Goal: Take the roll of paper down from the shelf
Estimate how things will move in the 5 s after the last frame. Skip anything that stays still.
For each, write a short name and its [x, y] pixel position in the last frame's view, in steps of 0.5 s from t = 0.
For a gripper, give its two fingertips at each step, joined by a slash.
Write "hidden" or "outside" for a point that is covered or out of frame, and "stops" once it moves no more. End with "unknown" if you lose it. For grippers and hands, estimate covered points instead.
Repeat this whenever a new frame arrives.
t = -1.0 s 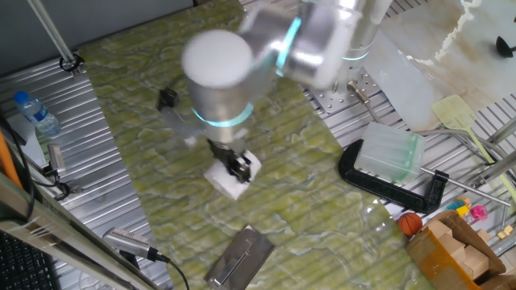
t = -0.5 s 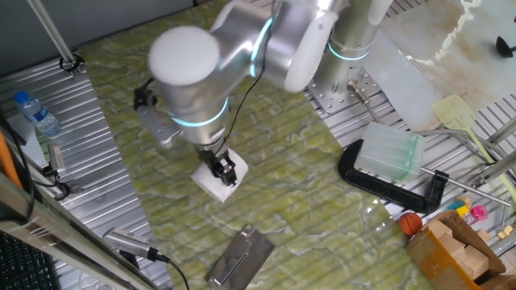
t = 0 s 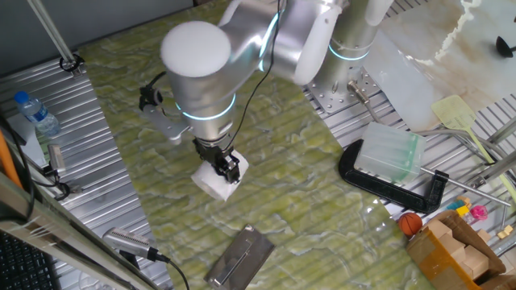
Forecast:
white paper roll: [220, 175] [220, 175] [208, 152] [198, 134] [193, 134] [193, 134] [194, 137] [194, 139] [193, 140] [190, 141] [186, 141]
gripper: [230, 179]/[211, 161] [229, 181]/[212, 160] [214, 166]/[204, 143] [203, 141]/[194, 121] [199, 141]/[185, 122] [201, 141]/[186, 123] [200, 146]/[189, 126] [200, 146]/[189, 127] [199, 146]/[188, 126] [193, 151]/[184, 132] [191, 149]/[182, 130]

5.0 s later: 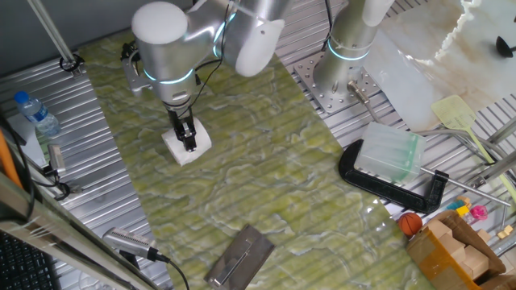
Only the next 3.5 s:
gripper: [191, 149]/[182, 129] [191, 150]/[182, 131] [191, 151]/[182, 132] [192, 151]/[182, 131] [193, 150]/[179, 123] [196, 144]/[181, 117] [202, 142]/[187, 116] [207, 139]/[197, 122]

